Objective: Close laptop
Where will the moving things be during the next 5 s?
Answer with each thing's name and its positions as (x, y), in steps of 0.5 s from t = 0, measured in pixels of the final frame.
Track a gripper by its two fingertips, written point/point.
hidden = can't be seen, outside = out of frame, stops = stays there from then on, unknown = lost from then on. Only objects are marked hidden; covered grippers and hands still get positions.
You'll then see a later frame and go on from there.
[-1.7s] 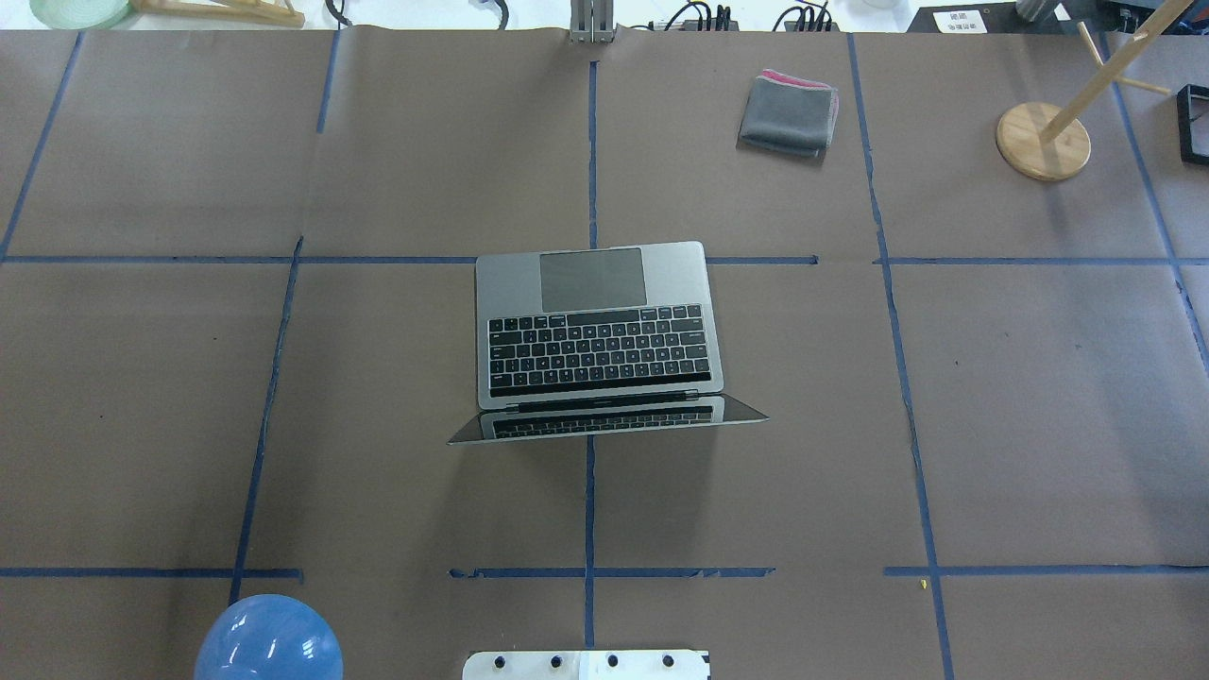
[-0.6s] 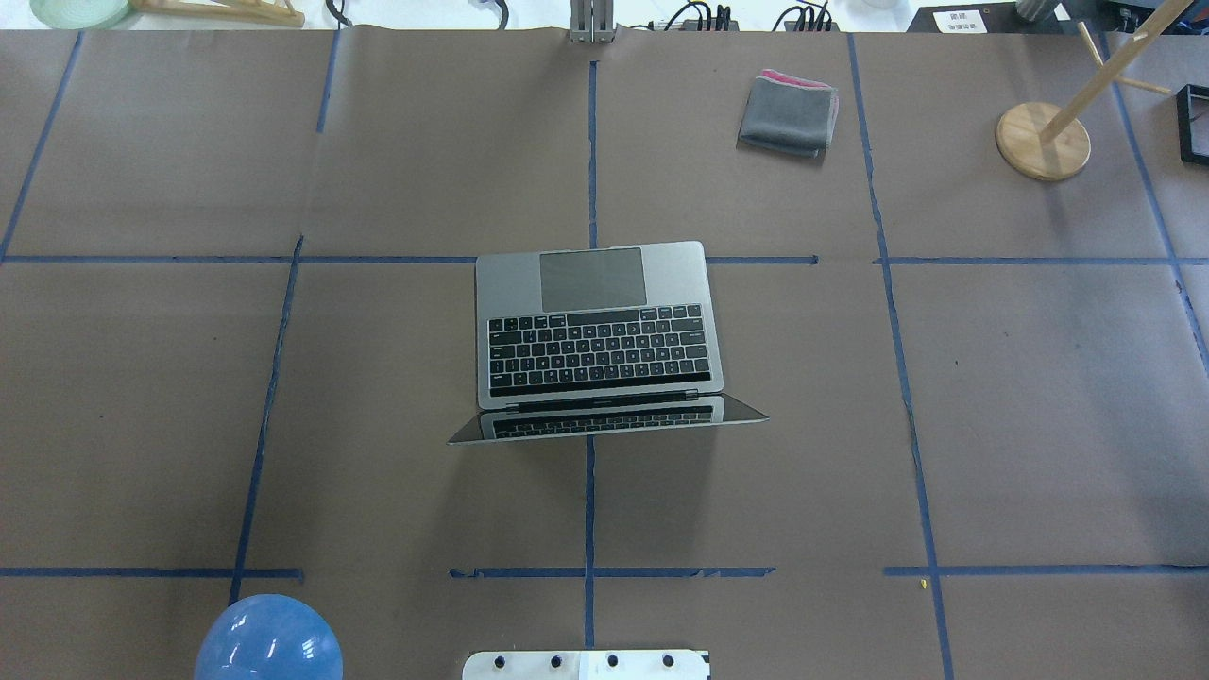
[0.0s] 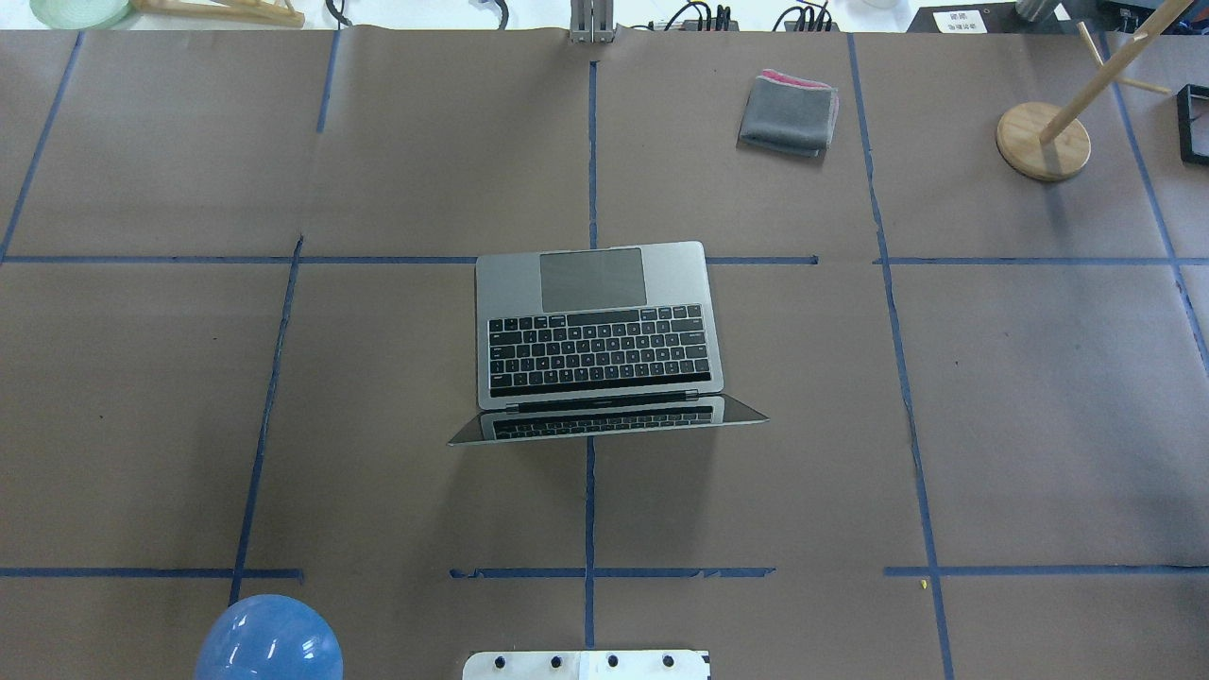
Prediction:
robot's left gripper: outside/(1, 264) (91, 316)/(142, 328) (234, 372)/(282, 375) (316, 443)/(336, 446) (397, 500)/(397, 500) (445, 499)/(446, 499) (456, 487)/(456, 487) (458, 481)/(458, 481) (463, 455)/(463, 455) (466, 395)/(466, 395) (468, 335)/(468, 335)
robot's right gripper: (1170, 270)/outside (1053, 308)/(1105, 317) (956, 362)/(999, 369) (895, 436)/(917, 435) (840, 490)/(845, 489) (790, 473)/(791, 473) (758, 453)/(758, 453) (745, 438)/(745, 438) (736, 400)/(736, 400) (733, 357)/(733, 357) (709, 314)/(709, 314)

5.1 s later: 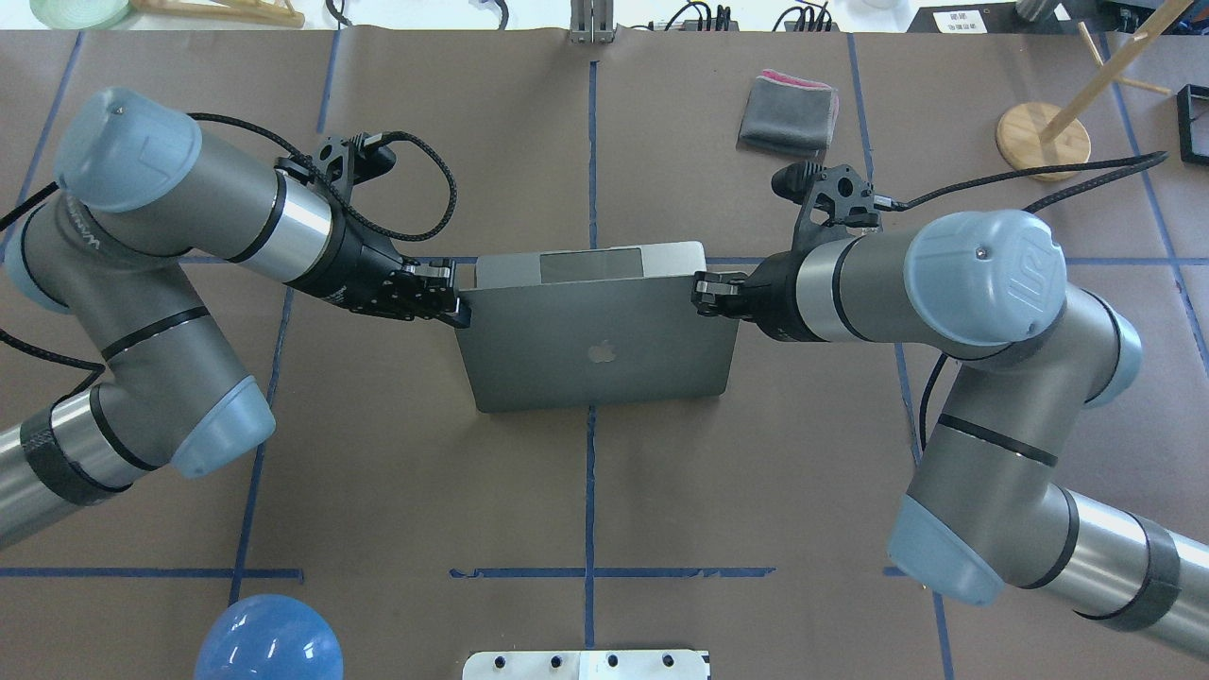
robot's left gripper: (467, 321)/(467, 321) (474, 283)/(475, 283) (484, 258)/(485, 258) (479, 272)/(479, 272) (444, 254)/(472, 248) (320, 224)/(390, 219) (67, 182)/(143, 203) outside outside stops
robot's right gripper: (704, 306)/(704, 306) (692, 276)/(692, 277) (687, 261)/(687, 261) (682, 265)/(682, 265) (676, 242)/(699, 249) (756, 215)/(828, 223) (983, 214)/(1060, 206) outside outside stops

